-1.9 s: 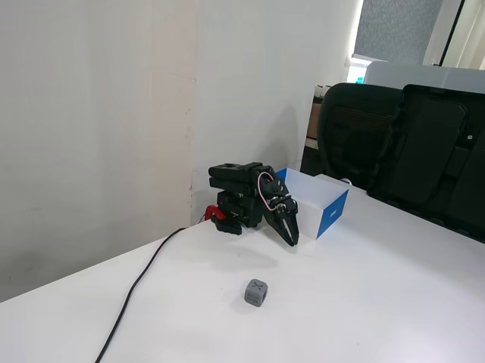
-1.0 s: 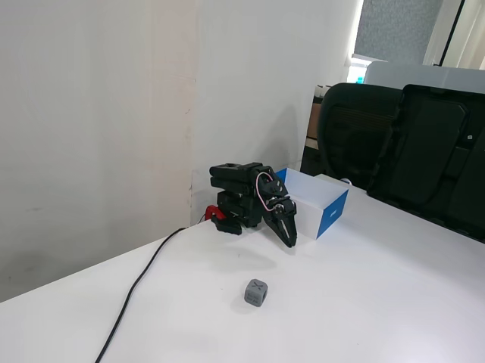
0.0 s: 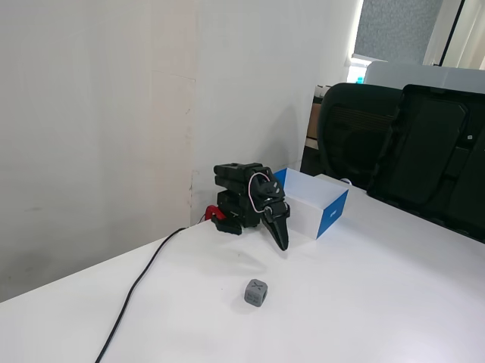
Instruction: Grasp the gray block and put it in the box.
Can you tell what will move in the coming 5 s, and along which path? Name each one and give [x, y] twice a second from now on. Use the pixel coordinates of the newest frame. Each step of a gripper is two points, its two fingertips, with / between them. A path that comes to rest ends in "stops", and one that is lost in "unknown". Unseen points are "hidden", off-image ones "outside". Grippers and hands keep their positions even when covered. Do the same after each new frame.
black robot gripper: [286, 249]/[283, 250] [277, 251]/[278, 251] [266, 252]/[270, 253] [258, 253]/[264, 255] [252, 256]/[260, 257] [250, 261]/[258, 260] [249, 267]/[257, 264] [249, 269]/[258, 265] [248, 272]/[259, 267] [247, 275]/[260, 268] [245, 280]/[260, 273]

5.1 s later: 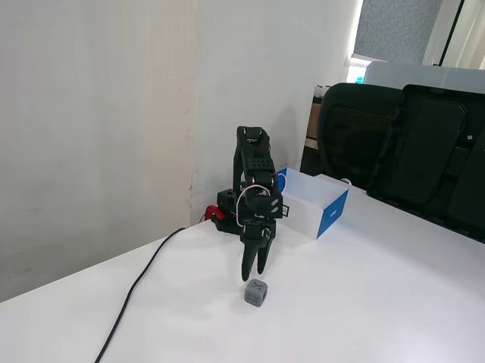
gray block: [256, 293] [256, 293] [256, 293] [257, 290] [259, 288] [266, 279] [278, 264] [292, 244] [308, 222] [325, 194] [335, 171]
black robot gripper: [245, 281]/[260, 274] [246, 287]/[261, 278] [251, 293]/[264, 282] [254, 293]/[265, 282] [257, 293]/[266, 281] [266, 285]/[272, 273] [279, 270]/[282, 260] [297, 249]/[294, 241] [317, 224]/[307, 217] [335, 193]/[321, 192] [345, 168]/[330, 171]

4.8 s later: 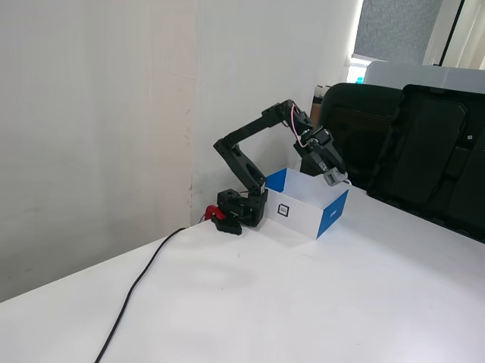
gray block: [335, 176] [336, 164] [334, 147] [324, 149] [314, 194] [286, 196] [286, 196] [286, 196] [286, 196] hidden hidden
black robot gripper: [345, 172]/[330, 175] [345, 160]/[330, 164] [343, 142]/[328, 149] [331, 144]/[318, 150] [328, 152]/[310, 157] [325, 157]/[309, 163] [319, 174]/[308, 179] [313, 191]/[306, 194] [308, 208]/[305, 209] [310, 218]/[307, 219] [312, 227]/[310, 229]

